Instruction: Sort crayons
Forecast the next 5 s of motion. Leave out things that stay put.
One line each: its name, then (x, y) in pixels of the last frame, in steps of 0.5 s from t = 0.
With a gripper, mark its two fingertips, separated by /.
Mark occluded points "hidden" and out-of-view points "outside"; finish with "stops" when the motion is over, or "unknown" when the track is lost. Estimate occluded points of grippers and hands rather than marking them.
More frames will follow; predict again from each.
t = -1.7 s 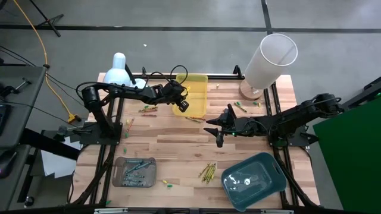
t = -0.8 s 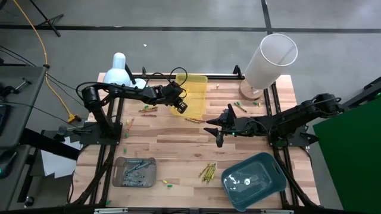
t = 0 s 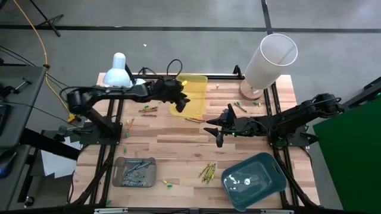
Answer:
robot's left gripper: (187, 97)/(190, 101) (176, 130)/(175, 136) (170, 130)/(169, 136) stops
robot's right gripper: (204, 128)/(206, 122) (204, 128)/(206, 122) (200, 130)/(202, 123) (196, 129)/(198, 123) (195, 135)/(196, 128) (187, 138)/(188, 132) (195, 127)/(198, 121) (195, 127)/(198, 121) (195, 127)/(198, 122) (196, 129)/(199, 124) (190, 130)/(192, 124)

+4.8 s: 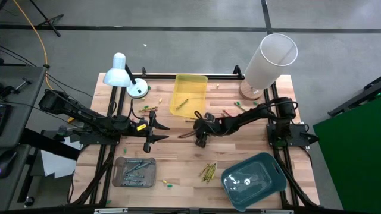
yellow-green crayon: (192, 121) (192, 121) (192, 121) (192, 122) hidden hidden hidden (196, 127) (185, 130) (182, 132) hidden
robot's left gripper: (170, 130)/(169, 136) (170, 130)/(169, 136) (170, 130)/(169, 137) (170, 130)/(169, 137) (170, 131)/(169, 137) (170, 131)/(169, 137) (170, 132)/(170, 138) (171, 124)/(171, 130) (176, 127)/(175, 133) (181, 131)/(180, 137) (183, 133)/(182, 139)
robot's right gripper: (194, 134)/(196, 128) (189, 129)/(192, 123) (188, 126)/(191, 120) (190, 126)/(192, 120) (189, 133)/(191, 128) (189, 132)/(189, 132) (191, 129)/(191, 129) (195, 126)/(195, 126) (182, 128)/(182, 128) (177, 131)/(177, 131) (177, 130)/(177, 130)

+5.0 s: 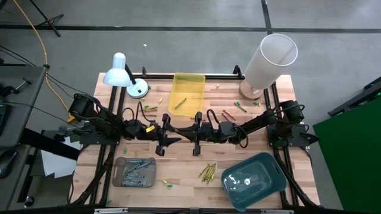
yellow-green crayon: hidden hidden hidden (176, 125) hidden hidden hidden (199, 106) stops
robot's left gripper: (183, 133)/(182, 139) (186, 132)/(185, 139) (186, 133)/(186, 137) (182, 125)/(182, 125) (185, 109)/(185, 110) (182, 93)/(182, 93) (181, 100)/(182, 100) (180, 99)/(183, 101) (176, 91)/(179, 95) (160, 114)/(160, 119) (156, 115)/(156, 120)
robot's right gripper: (177, 130)/(177, 130) (178, 133)/(178, 133) (178, 133)/(178, 133) (181, 130)/(184, 123) (192, 123)/(198, 115) (194, 121)/(200, 114) (194, 121)/(200, 113) (194, 121)/(200, 114) (194, 121)/(200, 114) (185, 131)/(188, 124) (197, 161)/(197, 153)

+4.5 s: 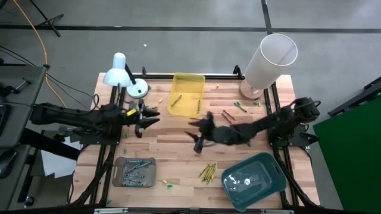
yellow-green crayon: (204, 170) (204, 170) hidden hidden hidden hidden hidden hidden (200, 140) (201, 145) hidden
robot's left gripper: (160, 114)/(160, 119) (156, 115)/(156, 120) (157, 117)/(156, 122) (157, 116)/(156, 122) (157, 116)/(156, 122) (157, 116)/(156, 122) (156, 115)/(155, 121) (155, 115)/(154, 121) (156, 119)/(155, 125) stops
robot's right gripper: (185, 131)/(188, 124) (197, 161)/(197, 153) (202, 178)/(199, 172) (202, 172)/(198, 166) (204, 173)/(200, 167) (203, 171)/(200, 167) (200, 167)/(200, 167) (196, 151)/(196, 151) (203, 137)/(203, 137) (199, 140)/(199, 140) (217, 165)/(217, 165)

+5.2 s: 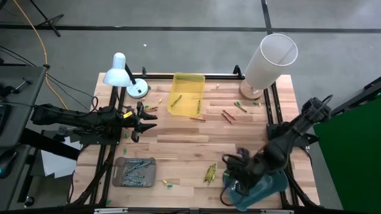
orange crayon: (227, 118) (227, 118) (227, 118) (227, 118) (227, 118) hidden hidden hidden hidden (206, 122) (190, 116)
robot's right gripper: (231, 175)/(231, 175) (246, 180)/(246, 180) (244, 180)/(245, 179) (249, 181)/(252, 173) (232, 154)/(238, 147) (226, 123)/(232, 118) (223, 121)/(229, 117) (226, 121)/(229, 119) (226, 123)/(226, 123) (207, 123)/(207, 123) (191, 116)/(191, 116)

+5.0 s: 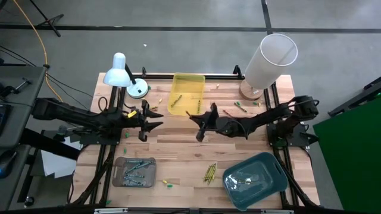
orange crayon: (190, 116) (190, 111) (190, 107) (190, 103) (191, 104) (191, 105) (191, 105) (192, 106) (192, 106) (211, 149) (229, 182)
robot's left gripper: (164, 116)/(164, 122) (163, 111)/(165, 117) (166, 99)/(167, 106) (165, 96)/(166, 102) (165, 96)/(166, 102) (165, 96)/(166, 102) (165, 96)/(166, 102) (164, 93)/(166, 98) (164, 92)/(166, 97) (165, 97)/(166, 102) (168, 111)/(168, 116)
robot's right gripper: (191, 116)/(191, 116) (189, 106)/(189, 106) (190, 102)/(190, 101) (190, 103)/(190, 103) (190, 104)/(190, 104) (190, 105)/(190, 105) (191, 105)/(191, 105) (192, 106)/(192, 106) (192, 107)/(192, 107) (203, 148)/(203, 148) (236, 187)/(236, 187)

